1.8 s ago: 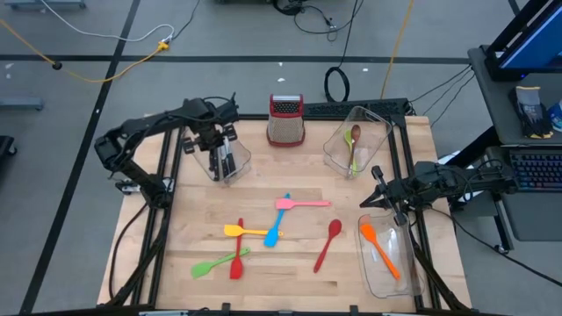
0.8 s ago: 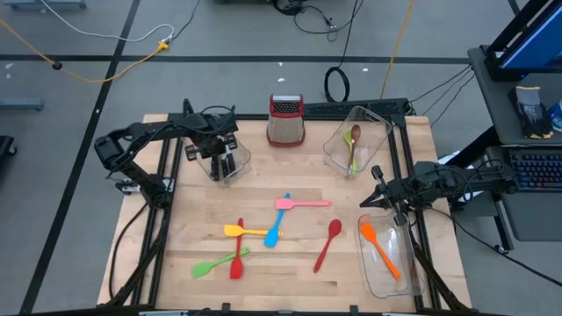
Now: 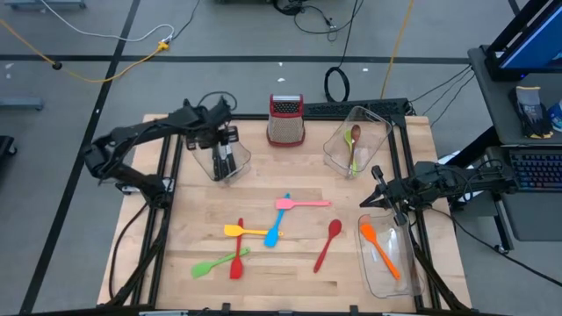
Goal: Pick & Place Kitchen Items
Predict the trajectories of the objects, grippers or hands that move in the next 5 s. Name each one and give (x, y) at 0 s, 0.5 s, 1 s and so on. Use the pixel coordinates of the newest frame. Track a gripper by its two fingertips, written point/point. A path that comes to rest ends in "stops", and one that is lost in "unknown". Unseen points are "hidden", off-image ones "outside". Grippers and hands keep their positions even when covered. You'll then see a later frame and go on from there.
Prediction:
robot's left gripper: (214, 145)/(222, 144) (218, 141)/(225, 141) (226, 153)/(226, 154) (226, 165)/(226, 165) (227, 181)/(227, 182) (220, 192)/(220, 192) (218, 198)/(218, 198) (219, 203)/(219, 204) (222, 207)/(222, 207) stops
robot's right gripper: (360, 206)/(360, 206) (360, 206)/(360, 206) (360, 206)/(360, 206) (359, 206)/(359, 206) (351, 205)/(351, 205) (329, 206)/(329, 205) (311, 205)/(310, 200) (304, 208)/(303, 198) (302, 209)/(301, 197) (299, 208)/(297, 195) (298, 207)/(297, 195)

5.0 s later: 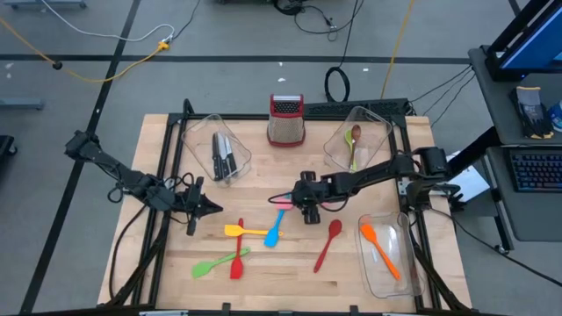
pink spatula: (302, 204) (302, 204) (303, 205) (316, 195) (329, 186) (345, 192) (366, 220) (383, 244) (384, 248) (385, 252) (382, 256)
robot's right gripper: (298, 207)/(297, 195) (299, 208)/(299, 199) (298, 206)/(298, 205) (296, 197)/(296, 195) (319, 178)/(319, 177) (335, 188)/(335, 187) (361, 219)/(362, 219) (377, 241)/(378, 240) (386, 255)/(387, 254) (385, 250)/(386, 249) (378, 248)/(380, 247)

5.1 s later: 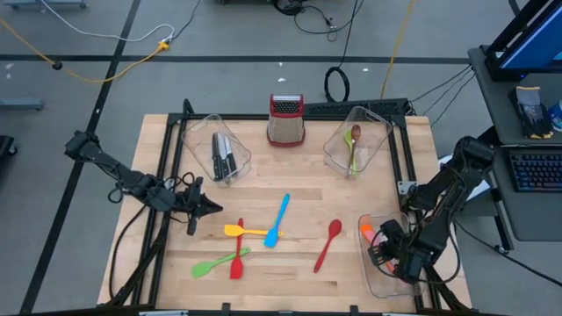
robot's right gripper: (378, 250)/(379, 249) (379, 253)/(383, 251) (380, 260)/(384, 259) (377, 266)/(378, 266) (357, 257)/(357, 256) (343, 235)/(343, 235) (340, 232)/(340, 232) (340, 232)/(340, 231) (331, 224)/(331, 223) (309, 219)/(309, 218) (295, 217)/(294, 212)

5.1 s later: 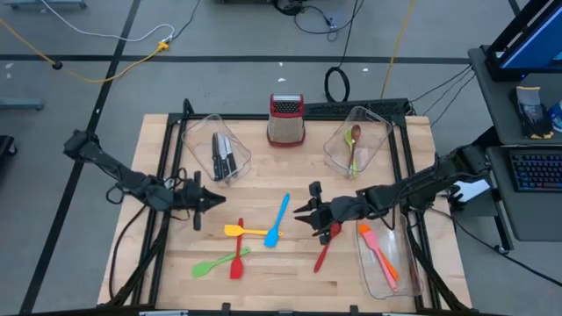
robot's left gripper: (226, 199)/(226, 201) (249, 204)/(249, 206) (273, 210)/(272, 211) (290, 207)/(289, 208) (292, 205)/(292, 206) (290, 208)/(290, 210) (290, 208)/(290, 209) (289, 210)/(288, 211) (288, 207)/(282, 215) (283, 210)/(276, 214) (282, 212)/(275, 213)
robot's right gripper: (294, 217)/(293, 212) (295, 217)/(294, 212) (316, 223)/(315, 218) (328, 223)/(327, 218) stops

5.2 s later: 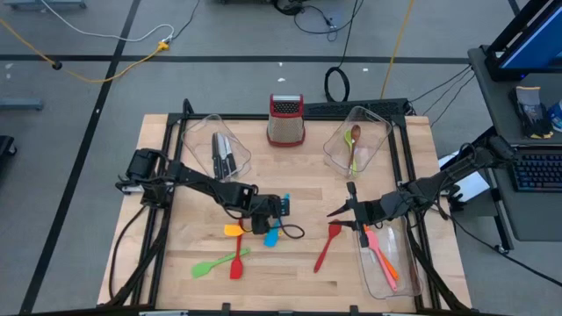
blue spatula: (277, 222) (277, 222) (277, 222) (277, 223) (280, 222) (285, 219) (291, 217) (297, 196) (299, 183) (313, 201) (319, 207)
robot's left gripper: (281, 213)/(274, 213) (282, 215)/(275, 214) (285, 216)/(277, 215) (283, 220)/(275, 221) (278, 222)/(277, 221) (281, 216)/(281, 216) (291, 207)/(291, 207) (297, 192)/(297, 192) (300, 189)/(300, 189) (315, 209)/(314, 209) (321, 214)/(321, 214)
robot's right gripper: (328, 222)/(327, 217) (328, 221)/(327, 216) (328, 221)/(327, 215) (328, 221)/(327, 216) (328, 221)/(327, 216) (327, 221)/(326, 215) (327, 221)/(326, 215) (327, 220)/(326, 215) (326, 221)/(325, 212) (323, 227)/(320, 207) (321, 226)/(318, 204)

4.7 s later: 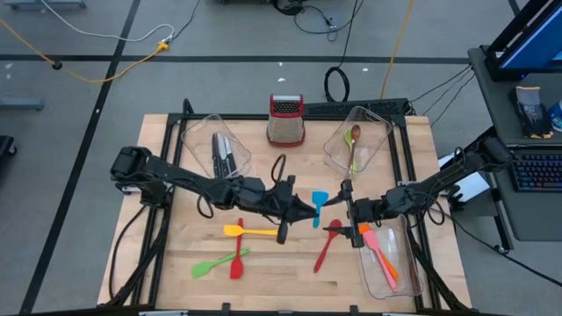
blue spatula: (319, 207) (320, 207) (322, 206) (325, 206) (326, 207) (324, 206) (340, 193) (355, 203) (372, 225) (383, 237) (390, 250)
robot's left gripper: (319, 214)/(319, 214) (321, 215)/(321, 215) (323, 216)/(323, 216) (323, 213)/(323, 213) (325, 214)/(325, 214) (324, 212)/(324, 220) (308, 196)/(308, 211) (292, 191)/(292, 205) (291, 197)/(291, 211) (282, 206)/(281, 221) (254, 204)/(253, 218)
robot's right gripper: (322, 228)/(319, 207) (320, 221)/(317, 201) (319, 218)/(317, 202) (318, 217)/(316, 206) (314, 218)/(313, 216) (313, 215)/(313, 214) (327, 206)/(327, 205) (349, 220)/(349, 220) (374, 246)/(374, 245) (386, 258)/(386, 258) (389, 265)/(389, 264)

